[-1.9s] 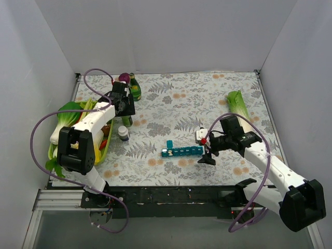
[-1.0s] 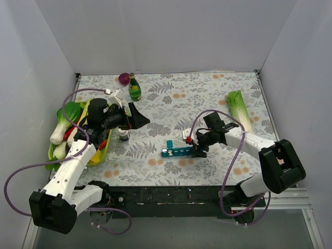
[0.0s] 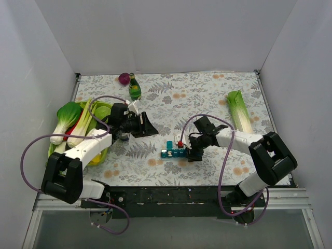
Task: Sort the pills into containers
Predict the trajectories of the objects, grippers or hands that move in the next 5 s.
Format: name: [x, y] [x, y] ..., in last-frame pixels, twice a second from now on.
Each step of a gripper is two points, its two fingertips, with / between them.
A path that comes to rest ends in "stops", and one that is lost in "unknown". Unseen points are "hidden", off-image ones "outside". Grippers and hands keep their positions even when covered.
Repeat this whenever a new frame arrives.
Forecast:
robot's left gripper: [152, 134]/[158, 132] [160, 141]/[164, 140] [167, 141]/[168, 140] [168, 146]/[169, 146] [168, 153]/[169, 153] [171, 138]/[172, 137] [167, 150]/[168, 150] [167, 148]/[168, 148] [170, 143]/[171, 143] [166, 153]/[167, 153] [162, 136]/[168, 135]
robot's right gripper: [188, 161]/[186, 149] [186, 157]/[185, 149] [186, 157]/[185, 149] [185, 156]/[184, 149] [185, 156]/[184, 148] [184, 156]/[184, 148] [184, 156]/[184, 148] [184, 155]/[184, 148] [184, 155]/[184, 148] [183, 154]/[183, 146] [185, 158]/[184, 144]

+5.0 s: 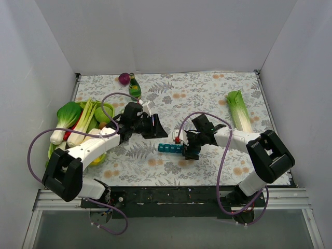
robot's left gripper: [162, 136]/[168, 135] [169, 142]/[172, 141] [160, 128]/[171, 137] [165, 140]/[168, 157] [169, 142]/[170, 151] [169, 143]/[170, 151] [169, 144]/[170, 151] [169, 144]/[170, 151] [169, 143]/[170, 151] [167, 141]/[170, 151] [166, 131]/[173, 147]
robot's right gripper: [185, 159]/[184, 144] [187, 158]/[185, 142] [191, 145]/[191, 142] [190, 148]/[190, 148] [191, 150]/[191, 149] [189, 145]/[189, 145] [188, 145]/[188, 145] [188, 141]/[188, 141] [185, 148]/[185, 148] [186, 137]/[187, 135] [192, 148]/[191, 132]

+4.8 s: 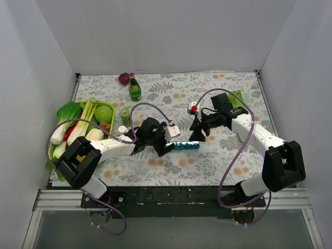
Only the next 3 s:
teal weekly pill organizer: [179, 146] [179, 146] [178, 144] [175, 135] [165, 109] [164, 107] [163, 105]
robot's left gripper: [166, 136]/[171, 150] [155, 118]/[169, 133] [134, 126]/[151, 136] [129, 130]/[146, 138] [123, 128]/[142, 134] [122, 129]/[141, 134] [125, 127]/[144, 131]
robot's right gripper: [188, 140]/[190, 130] [188, 155]/[184, 138] [180, 152]/[177, 139] [174, 139]/[175, 132] [162, 110]/[166, 105] [160, 110]/[167, 100] [168, 99]/[178, 87]

